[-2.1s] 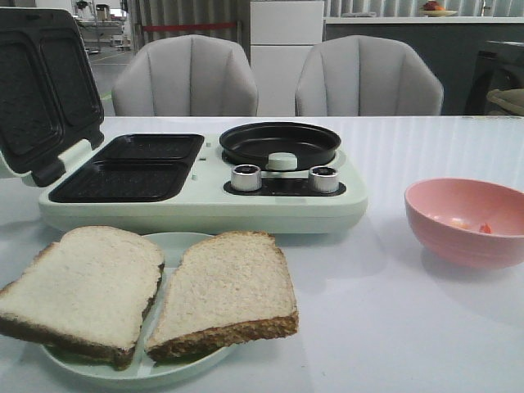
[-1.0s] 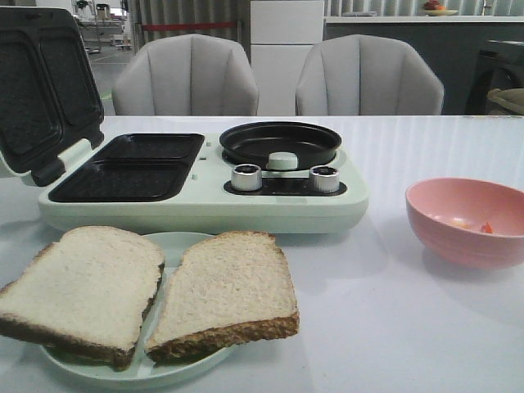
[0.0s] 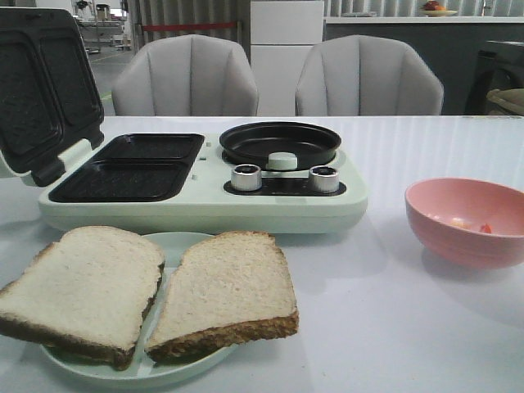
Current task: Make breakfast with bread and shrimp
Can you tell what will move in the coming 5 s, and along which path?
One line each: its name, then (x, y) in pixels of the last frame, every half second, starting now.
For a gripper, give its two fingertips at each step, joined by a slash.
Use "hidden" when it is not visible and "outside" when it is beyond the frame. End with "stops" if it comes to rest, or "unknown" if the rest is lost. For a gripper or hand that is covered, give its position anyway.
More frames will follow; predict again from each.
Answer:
pale bread slice: (80, 293) (80, 293) (80, 293) (80, 293) (80, 293) (80, 293) (80, 293) (84, 285) (92, 237) (99, 145) (107, 54)
robot's left gripper: outside outside outside outside outside (15, 242)/outside (21, 260)/(1, 353) (19, 255)/(7, 326) (14, 274)/(9, 305) (4, 224)/outside outside

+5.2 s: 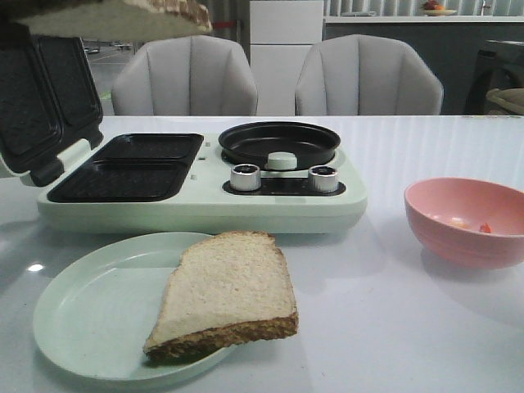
pale bread slice: (111, 16) (132, 42) (151, 74) (157, 119) (154, 130) (153, 135) (153, 137) stops
robot's left gripper: outside outside (108, 45)/(113, 60) (129, 92)/(133, 106) (128, 114)/(132, 131) (113, 103)/(122, 135) (59, 35)/(81, 66) outside outside stops
robot's right gripper: outside outside outside outside outside outside outside outside outside outside (481, 118)/(522, 149)

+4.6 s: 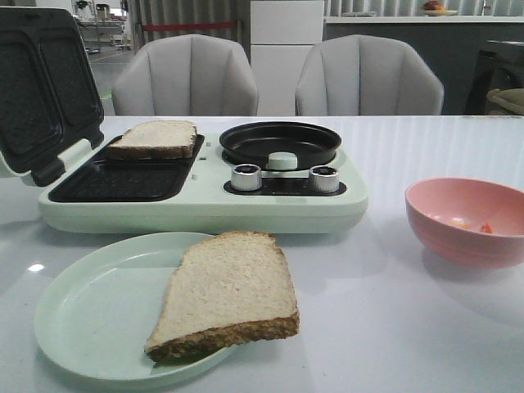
brown bread slice: (224, 295) (224, 295) (224, 295) (224, 295) (224, 295) (221, 295) (223, 273) (216, 183) (162, 76) (108, 113) (116, 150)
robot's right gripper: outside (436, 144)/(477, 173) (326, 240)/(378, 268) (257, 254)/(301, 289) (242, 261)/(284, 296) (241, 271)/(276, 302) (248, 269)/(267, 286) (241, 140)/(260, 160) (176, 29)/(196, 52) (121, 92)/(138, 108) (124, 122)/(150, 144)

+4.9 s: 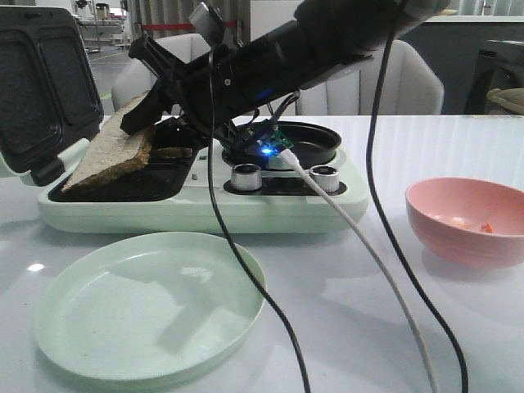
brown bread slice: (113, 147) (126, 161) stops
sandwich maker lid: (43, 92) (43, 92) (43, 92) (43, 92) (43, 92) (43, 92) (43, 92) (47, 92) (58, 92) (68, 93) (103, 114)
robot's left gripper: outside outside outside outside outside outside outside outside outside outside (87, 32)/(95, 29)
robot's right gripper: (127, 123)/(145, 139) (131, 99)/(170, 125) outside outside outside stops

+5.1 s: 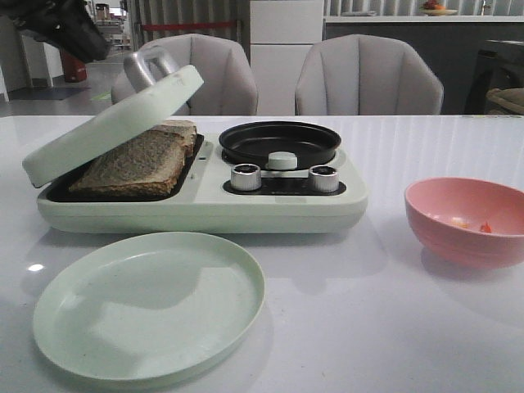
sandwich maker lid: (115, 123) (121, 137) (124, 143) stops
pink bowl: (472, 222) (472, 222) (472, 222) (472, 222) (472, 222) (472, 222) (472, 222) (472, 222) (472, 222) (465, 182) (455, 124)
orange shrimp: (462, 226) (462, 226) (462, 226) (462, 226) (462, 226) (462, 226) (462, 226) (462, 226) (462, 226) (449, 188) (432, 132)
red-tailed shrimp: (482, 230) (482, 230) (482, 230) (482, 230) (482, 230) (482, 230) (482, 230) (482, 230) (482, 230) (470, 191) (452, 134)
robot's left gripper: (104, 33)/(112, 30) (171, 27)/(179, 24) outside outside outside stops

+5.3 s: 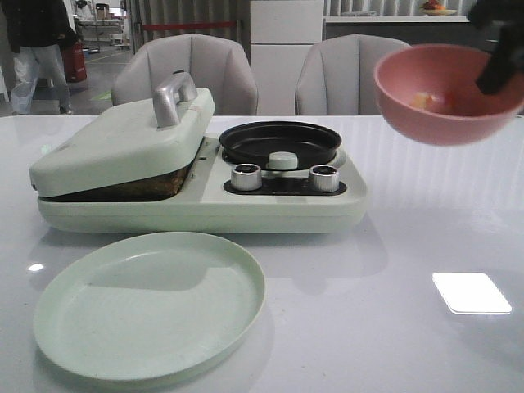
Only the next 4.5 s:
pink bowl: (449, 94) (338, 34) (311, 67) (302, 49) (287, 16) (290, 7) (292, 5) (297, 2) (298, 8) (351, 12)
orange shrimp: (423, 103) (309, 54) (296, 98) (296, 88) (286, 57) (237, 146) (236, 146) (236, 146) (242, 148) (247, 149)
red-tailed shrimp: (443, 105) (327, 50) (313, 92) (306, 83) (296, 50) (287, 38) (288, 35) (274, 91) (258, 139) (254, 146)
robot's right gripper: (487, 78)/(503, 79) (367, 10)/(381, 7) (336, 39)/(347, 31) (311, 24)/(317, 10) outside outside outside outside outside outside

